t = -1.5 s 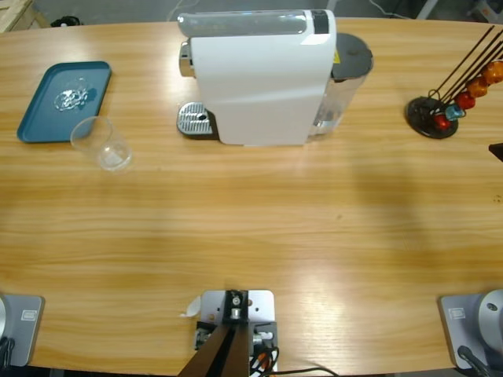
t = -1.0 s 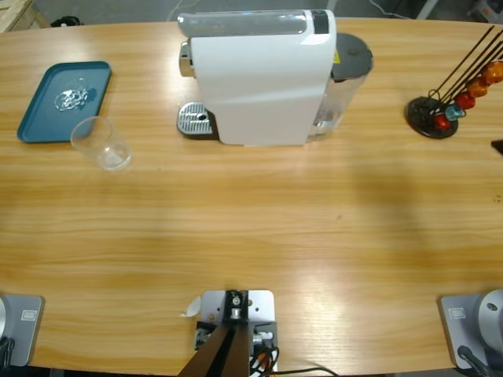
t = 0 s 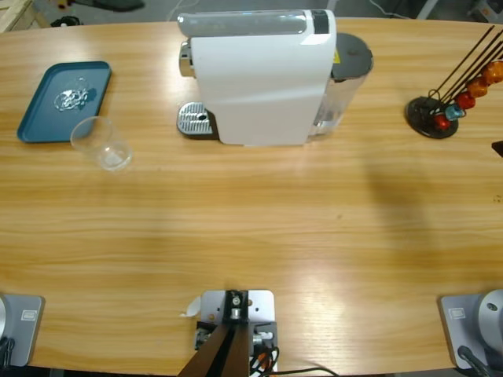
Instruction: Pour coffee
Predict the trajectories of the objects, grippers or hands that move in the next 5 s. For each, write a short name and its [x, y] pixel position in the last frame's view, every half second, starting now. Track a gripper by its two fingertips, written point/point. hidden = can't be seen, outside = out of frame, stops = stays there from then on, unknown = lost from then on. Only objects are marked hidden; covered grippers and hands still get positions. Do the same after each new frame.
silver coffee machine lid: [242, 24] [242, 24] [242, 24] [242, 23] [251, 20] [288, 11] [296, 9] stops
robot's left gripper: outside [151, 24]/outside [163, 10]/outside [169, 5]/[169, 5] outside outside outside [55, 63]/[83, 119] [39, 45]/[73, 93] stops
robot's right gripper: outside outside outside outside outside outside outside [501, 68]/outside [489, 77]/outside [487, 79]/outside [497, 77]/outside

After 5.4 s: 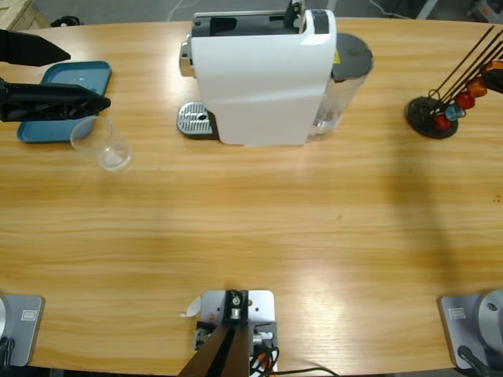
orange coffee capsule: [494, 72] [492, 70] [491, 70] [494, 67] hidden hidden [432, 6] [253, 11] [210, 14] [212, 17] [213, 19]
robot's left gripper: [38, 45]/[72, 94] [38, 45]/[72, 95] [38, 45]/[72, 95] [39, 62]/[72, 115] [34, 75]/[65, 129] [36, 76]/[67, 129] [33, 85]/[63, 139] outside outside outside outside
robot's right gripper: [499, 75]/outside outside outside outside outside outside [473, 13]/[473, 13] outside [236, 3]/[236, 3] [239, 1]/[239, 1] [236, 11]/[236, 11]

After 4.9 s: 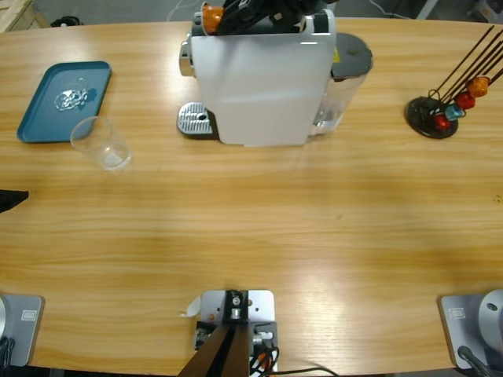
silver coffee machine lid: hidden hidden [296, 9] hidden [296, 9] [296, 9] hidden hidden hidden hidden [242, 9]
robot's right gripper: [236, 12]/[236, 12] [225, 34]/outside [223, 23]/outside [280, 27]/[280, 27] outside outside outside outside outside outside [210, 3]/[210, 3]

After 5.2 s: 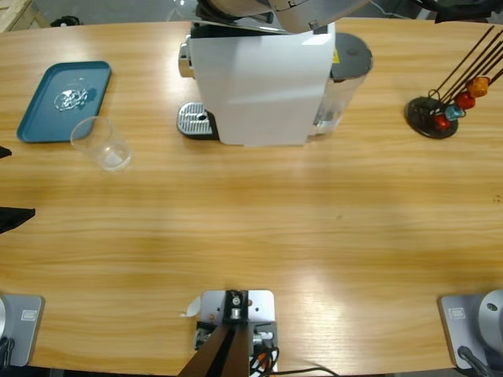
silver coffee machine lid: [240, 13] [239, 17] [241, 24] stops
clear cup: [101, 144] [101, 144] [101, 144] [101, 144] [101, 144] [103, 144] [108, 144] [127, 111] [161, 98] [182, 100] [186, 104]
robot's left gripper: outside outside outside outside/[14, 181] [33, 115]/[76, 135] [67, 123]/[105, 142] [102, 135]/[105, 137] [117, 97]/[123, 107] [158, 86]/[161, 96] [179, 81]/[182, 91] [183, 77]/[192, 105]
robot's right gripper: [210, 5]/[210, 5] [214, 13]/[214, 13] [182, 18]/[242, 23] outside outside [350, 79]/[419, 59] [345, 87]/[411, 70] [344, 95]/[409, 78] [406, 104]/[464, 72] [402, 116]/[458, 82] [400, 126]/[456, 91]

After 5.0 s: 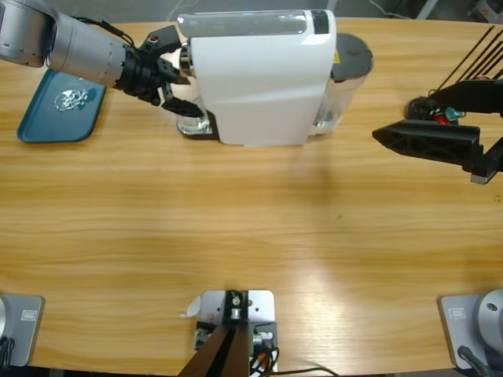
robot's left gripper: [183, 77]/[192, 105] [183, 74]/[196, 112] [152, 56]/[167, 95] [78, 101]/[103, 133] [38, 124]/[73, 153] [50, 133]/[84, 160] [55, 136]/[88, 162] [56, 136]/[89, 161] [58, 137]/[92, 162] [44, 128]/[79, 154] [44, 146]/[71, 180]
robot's right gripper: [400, 126]/[456, 91] [399, 131]/[454, 96] [392, 136]/[446, 102] [441, 36]/[441, 36] outside outside outside outside outside outside [395, 157]/[440, 117]

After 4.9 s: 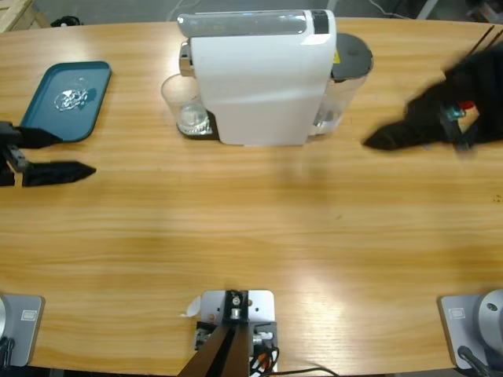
robot's left gripper: [40, 135]/[70, 167] [31, 155]/[56, 194] [19, 153]/[44, 193] [9, 98]/[33, 140] [50, 73]/[72, 116] [50, 66]/[73, 106] [50, 67]/[74, 105] [50, 67]/[74, 105] [56, 68]/[79, 107] [70, 70]/[94, 110] [71, 70]/[95, 110]
robot's right gripper: [383, 134]/[431, 96] [418, 167]/[464, 126] [416, 163]/[463, 121] [413, 153]/[461, 111] [413, 157]/[461, 117] [411, 158]/[459, 118] [410, 158]/[459, 118] [410, 157]/[459, 117] [410, 157]/[459, 118] stops

